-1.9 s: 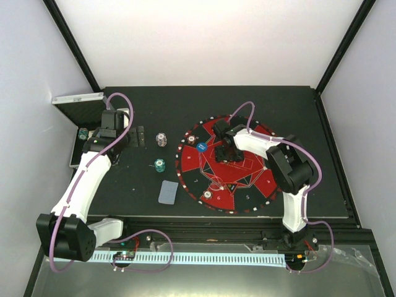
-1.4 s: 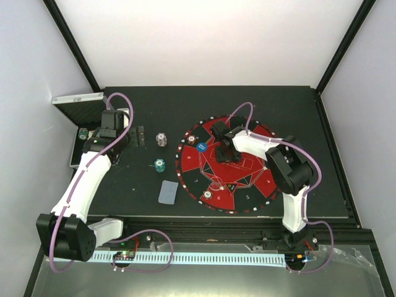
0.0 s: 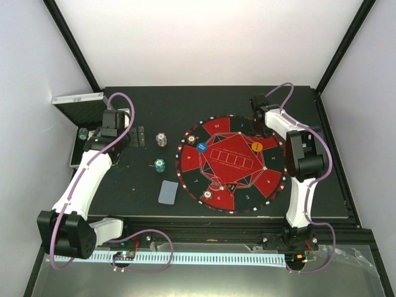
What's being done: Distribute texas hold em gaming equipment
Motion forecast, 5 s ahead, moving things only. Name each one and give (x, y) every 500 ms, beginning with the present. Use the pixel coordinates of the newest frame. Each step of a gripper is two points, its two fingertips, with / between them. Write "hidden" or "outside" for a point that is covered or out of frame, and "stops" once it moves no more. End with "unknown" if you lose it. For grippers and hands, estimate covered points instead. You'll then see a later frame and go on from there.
left gripper: (143, 131)/(144, 146) (143, 131)/(144, 146) (152, 139)/(151, 153) (162, 150)/(160, 164) (165, 157)/(162, 168) (164, 159)/(162, 167) (163, 158)/(161, 166) (168, 151)/(167, 159) (178, 143)/(177, 151) (189, 138)/(186, 145) (200, 133)/(196, 139)
right gripper: (255, 129)/(257, 136) (254, 124)/(256, 134) (255, 122)/(256, 135) (256, 127)/(255, 141) (257, 133)/(256, 147) (256, 133)/(256, 147) (256, 134)/(256, 147) (257, 133)/(256, 147) (258, 134)/(257, 148) (258, 137)/(257, 150) (258, 139)/(258, 153)

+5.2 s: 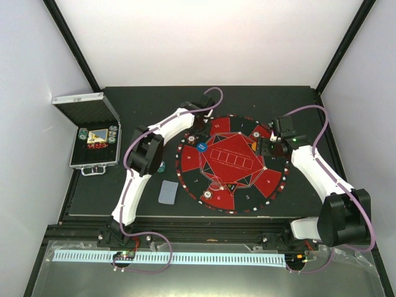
left gripper: (205, 131)/(200, 137) (207, 129)/(200, 136) (204, 122)/(198, 133) (191, 129)/(187, 141) (174, 147)/(170, 159) (165, 157)/(162, 167) (164, 160)/(161, 168) (169, 154)/(167, 162) (214, 148)/(210, 155) (229, 159)/(224, 166) (223, 154)/(216, 165)
right gripper: (259, 140)/(258, 155) (259, 140)/(258, 155) (258, 140)/(258, 154) (258, 139)/(257, 153) (258, 139)/(257, 153) (257, 139)/(257, 153) (257, 139)/(257, 153) (258, 138)/(258, 153) (263, 136)/(261, 151) (266, 138)/(264, 153) (260, 142)/(258, 157)

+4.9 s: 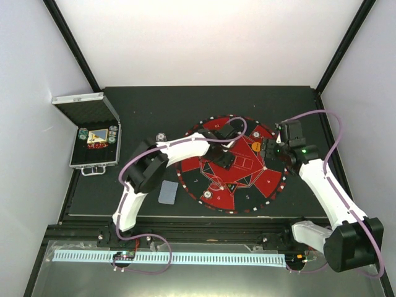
green poker chip stack: hidden (224, 163) (224, 163) hidden hidden hidden hidden (265, 140) (265, 140) hidden hidden
left gripper: (231, 158)/(224, 168) (166, 129)/(165, 145) (143, 132)/(144, 147) (141, 132)/(143, 147) (140, 132)/(142, 147) (140, 132)/(142, 147) (140, 132)/(142, 147) (141, 132)/(143, 147) (141, 132)/(143, 147) (160, 155)/(159, 168) (166, 160)/(162, 171)
right gripper: (264, 141)/(262, 156) (232, 151)/(234, 165) (213, 155)/(218, 167) (216, 158)/(220, 168) (217, 159)/(221, 167) (235, 148)/(237, 156) (256, 135)/(257, 143) (262, 130)/(263, 139) (260, 128)/(261, 139) (256, 135)/(256, 148) (254, 138)/(254, 151)

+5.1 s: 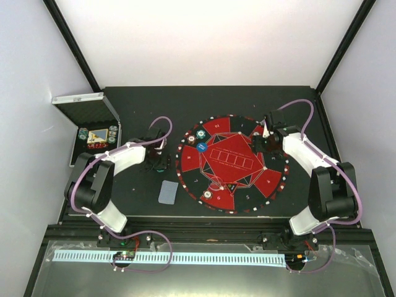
green poker chip stack: (160, 167) (160, 167) (160, 167) hidden hidden hidden hidden hidden (218, 199) stops
left gripper: (166, 160)/(162, 171) (165, 161)/(160, 170) (164, 163)/(160, 170) (177, 167)/(173, 174) (208, 185)/(204, 192) (225, 196)/(219, 203) (225, 197)/(219, 203) (228, 190)/(219, 201) (210, 149)/(203, 161) (172, 128)/(169, 141) (169, 130)/(167, 142)
right gripper: (254, 139)/(254, 152) (254, 139)/(254, 152) (254, 139)/(254, 152) (255, 137)/(255, 150) (260, 135)/(259, 149) (266, 134)/(265, 148) stops

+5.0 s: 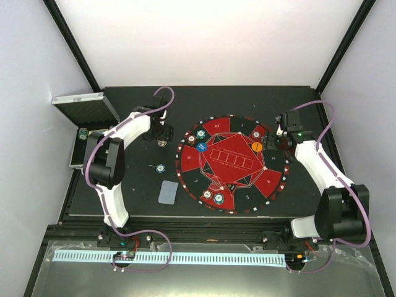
left gripper: (170, 130)/(167, 142) (168, 131)/(166, 142) (166, 132)/(164, 141) (166, 134)/(163, 142) (166, 133)/(163, 141) (166, 132)/(163, 140) (171, 127)/(168, 135) (194, 120)/(191, 128) (196, 121)/(192, 128) (196, 123)/(192, 130) (197, 125)/(192, 132)

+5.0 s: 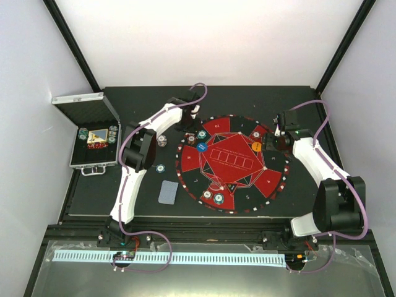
left gripper: (197, 125)/(192, 132) (197, 119)/(192, 129) (173, 117)/(170, 129) (171, 127)/(168, 140) (168, 130)/(166, 141) (168, 130)/(166, 141) (166, 133)/(164, 141) (166, 133)/(163, 141) (171, 134)/(168, 141) (203, 141)/(200, 149) (232, 148)/(227, 155)

